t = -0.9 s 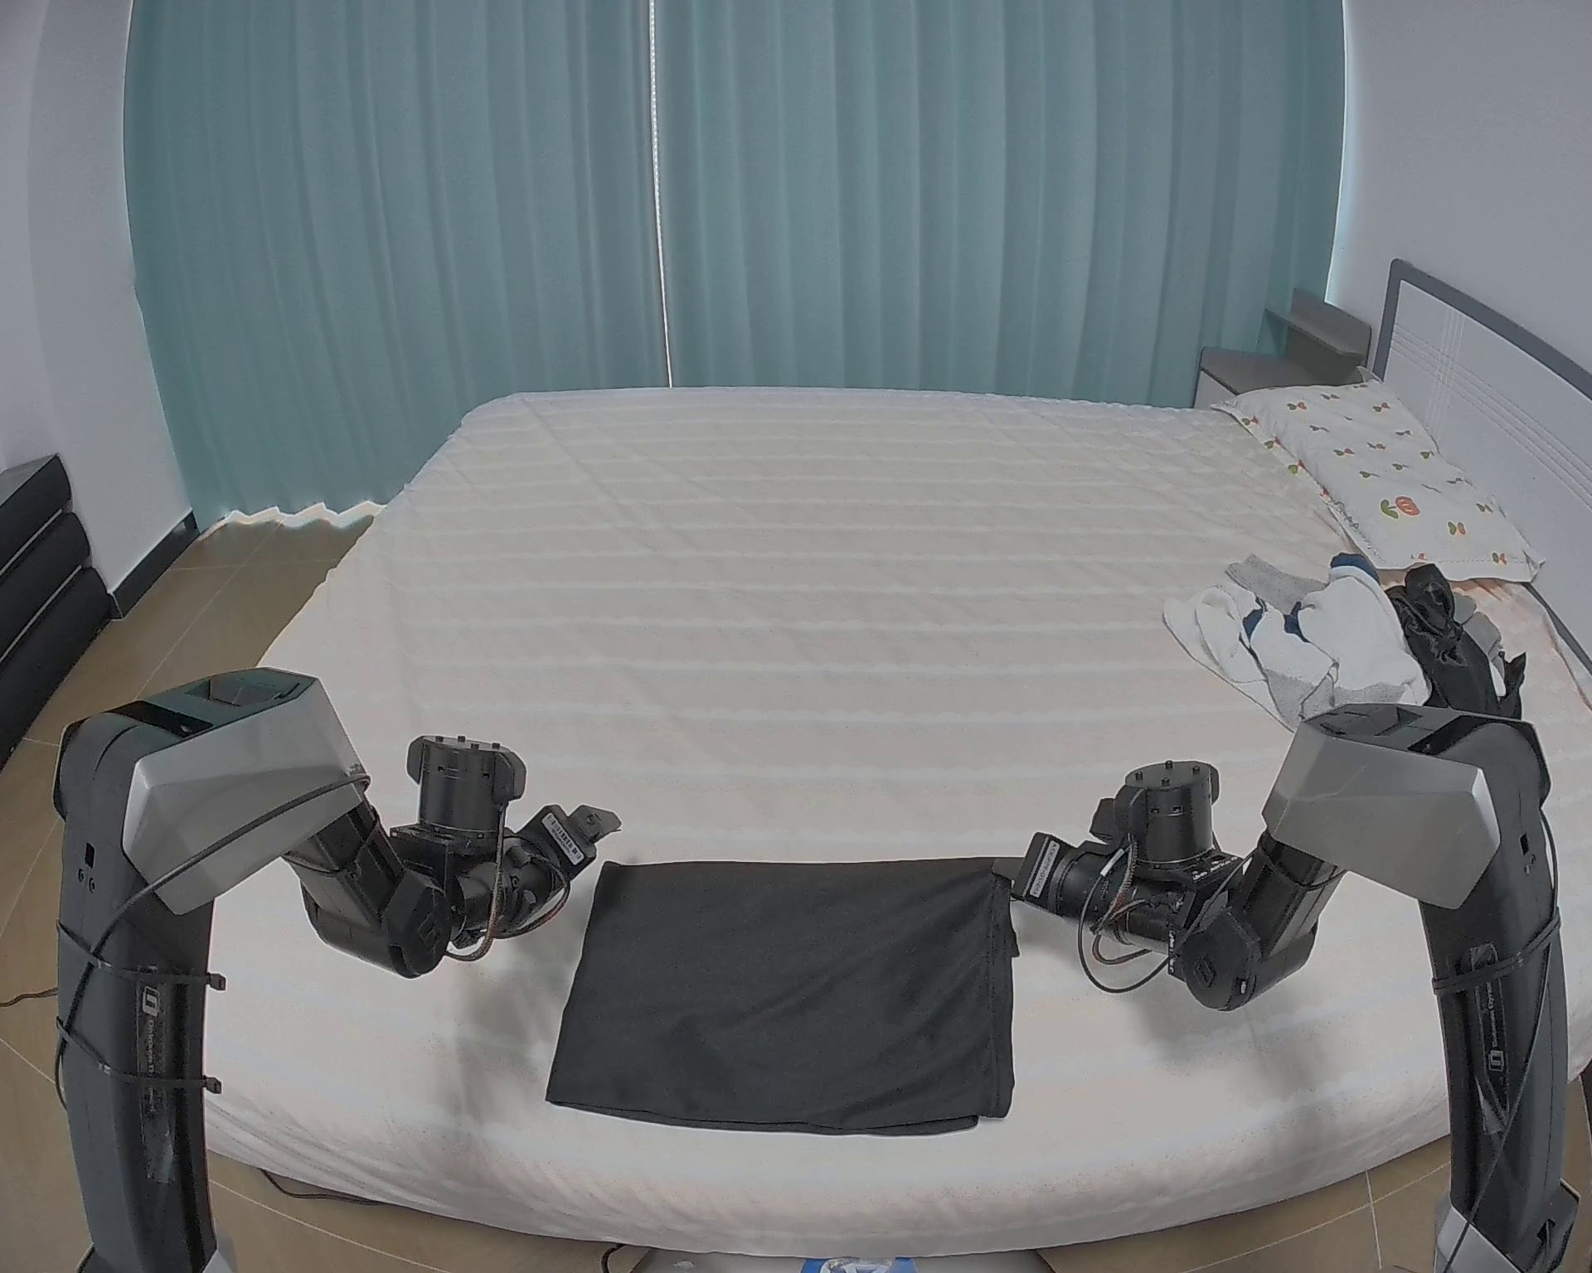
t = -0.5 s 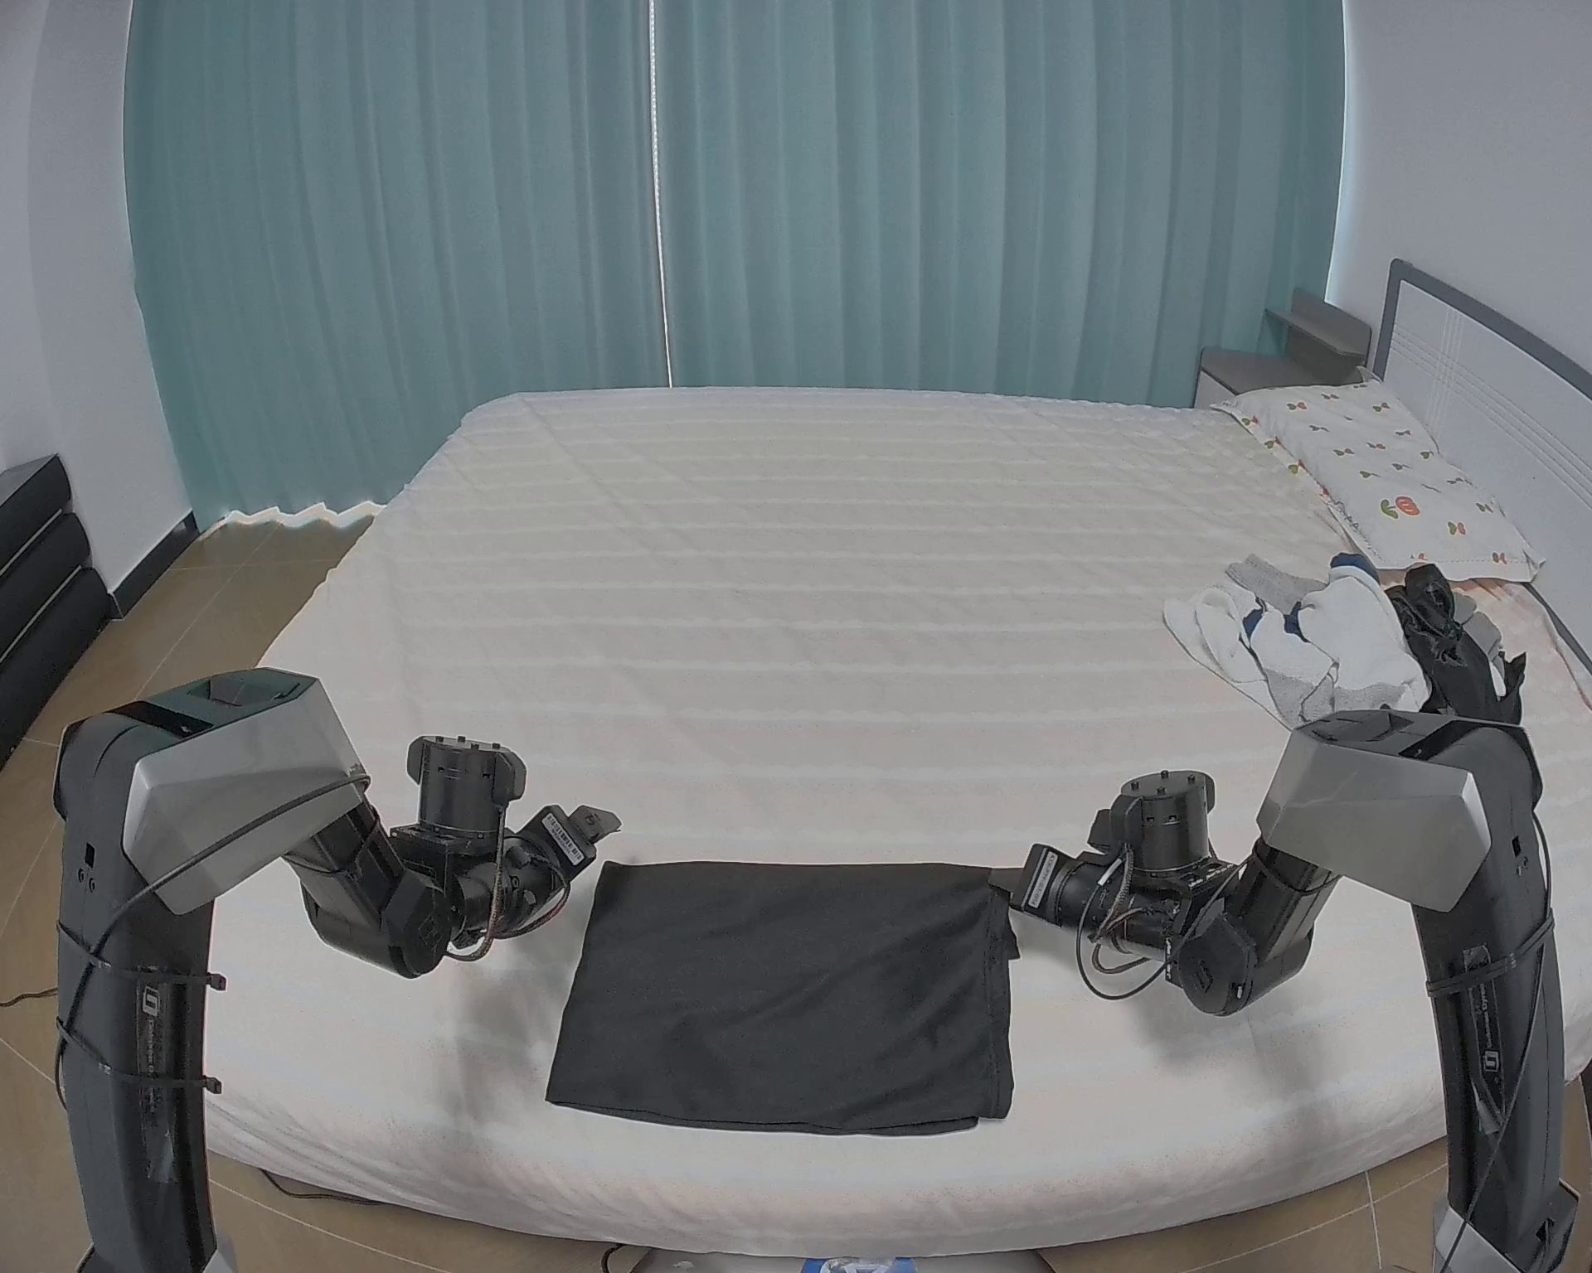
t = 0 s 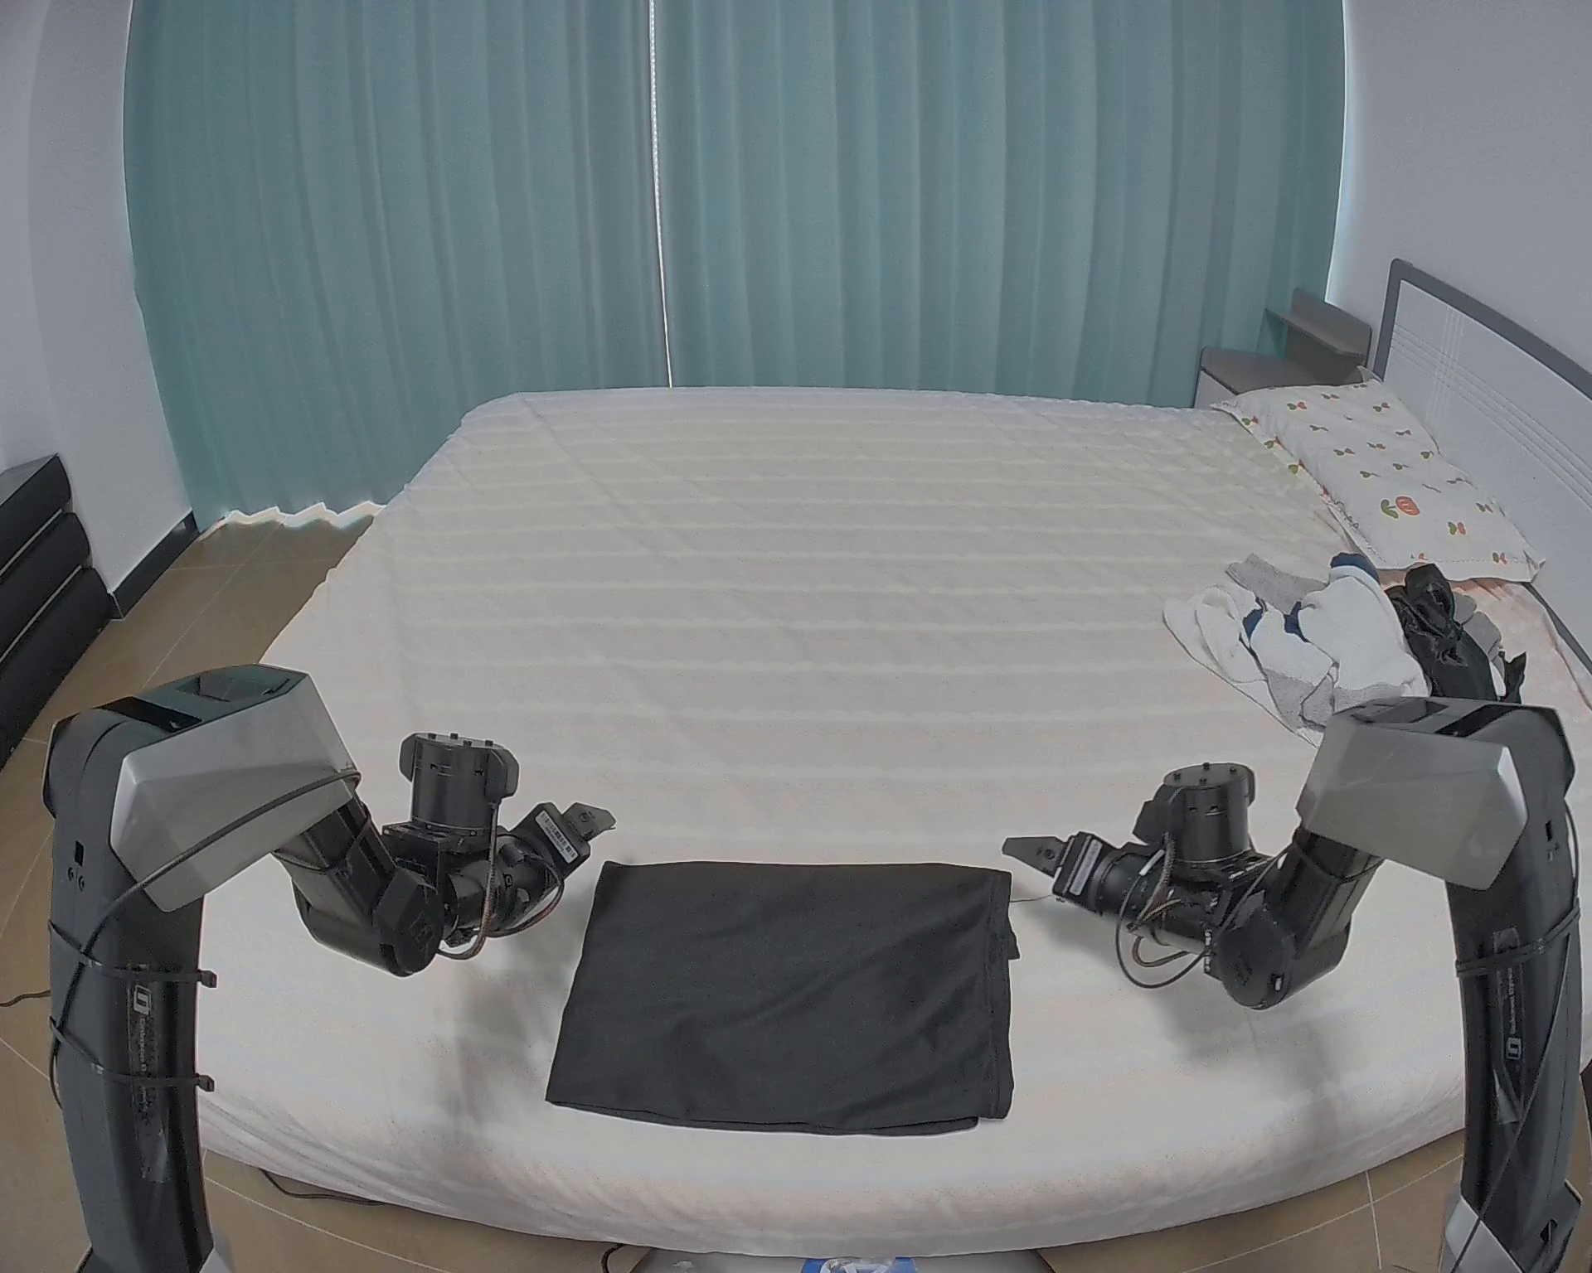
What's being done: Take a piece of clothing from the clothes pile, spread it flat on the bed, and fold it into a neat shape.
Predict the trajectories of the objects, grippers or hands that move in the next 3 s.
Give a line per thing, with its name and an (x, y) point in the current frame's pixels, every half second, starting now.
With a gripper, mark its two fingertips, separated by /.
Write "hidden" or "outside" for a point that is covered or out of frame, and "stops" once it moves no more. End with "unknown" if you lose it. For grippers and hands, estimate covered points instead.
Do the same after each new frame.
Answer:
robot's left gripper: (536, 886)/(608, 820) (444, 786)/(517, 708) (244, 659)/(328, 576) (25, 719)/(103, 681) outside/(67, 1022) (28, 1017)/(150, 1134) (14, 1010)/(139, 1081)
robot's right gripper: (1013, 837)/(1084, 877) (1156, 736)/(1224, 790) (1338, 684)/(1405, 722) (1512, 920)/(1577, 863) (1545, 1059)/outside (1523, 1063)/outside (1500, 1071)/(1583, 1013)

